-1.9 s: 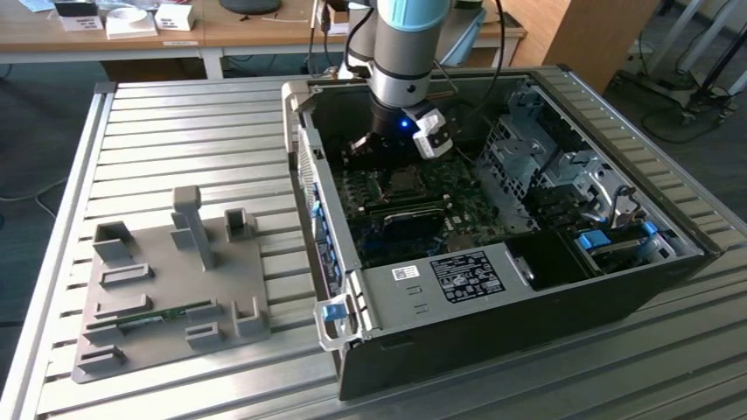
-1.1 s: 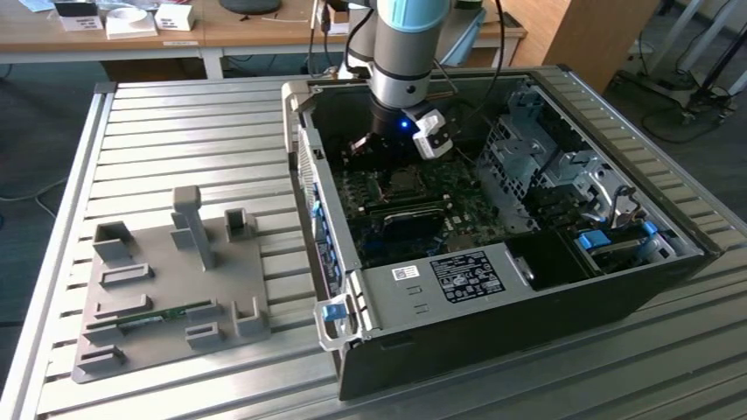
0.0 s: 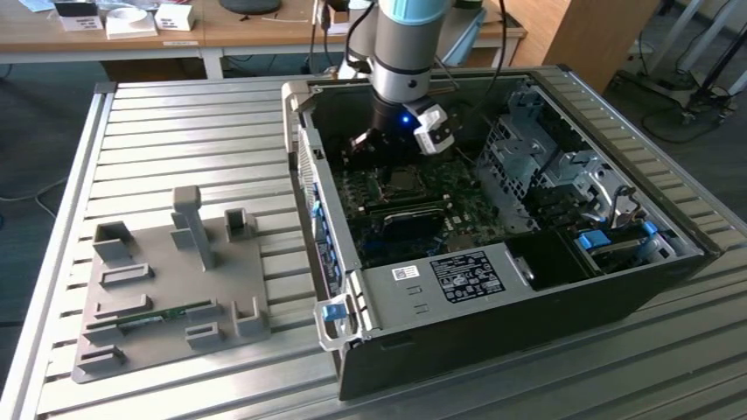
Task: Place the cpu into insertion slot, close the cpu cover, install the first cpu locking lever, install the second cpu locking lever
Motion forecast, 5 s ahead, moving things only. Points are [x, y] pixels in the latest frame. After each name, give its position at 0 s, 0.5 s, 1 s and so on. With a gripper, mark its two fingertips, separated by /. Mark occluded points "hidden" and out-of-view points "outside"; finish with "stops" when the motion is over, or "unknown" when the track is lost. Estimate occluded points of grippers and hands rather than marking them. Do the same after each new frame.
gripper: [388, 177]/[387, 178] [389, 171]/[388, 171] [389, 168]/[389, 168] [392, 168]/[392, 168] [399, 167]/[399, 167] stops

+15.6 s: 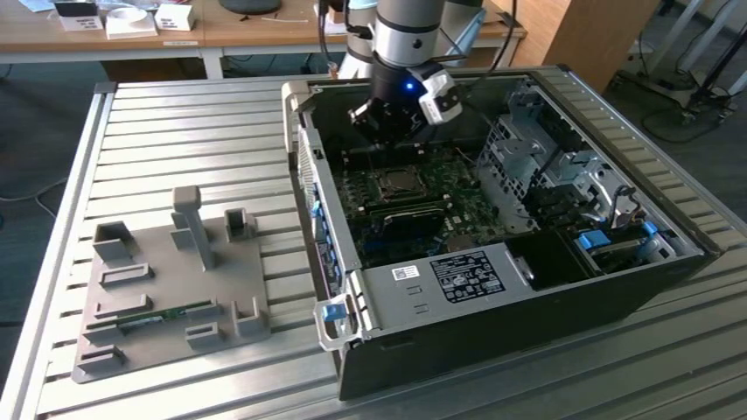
gripper: [388, 157]/[388, 157] [383, 158]/[383, 158] [378, 159]/[377, 160] [376, 160]/[375, 160] [374, 161]/[374, 161] [371, 160]/[371, 160] [368, 156]/[367, 156] [366, 153]/[366, 153] stops

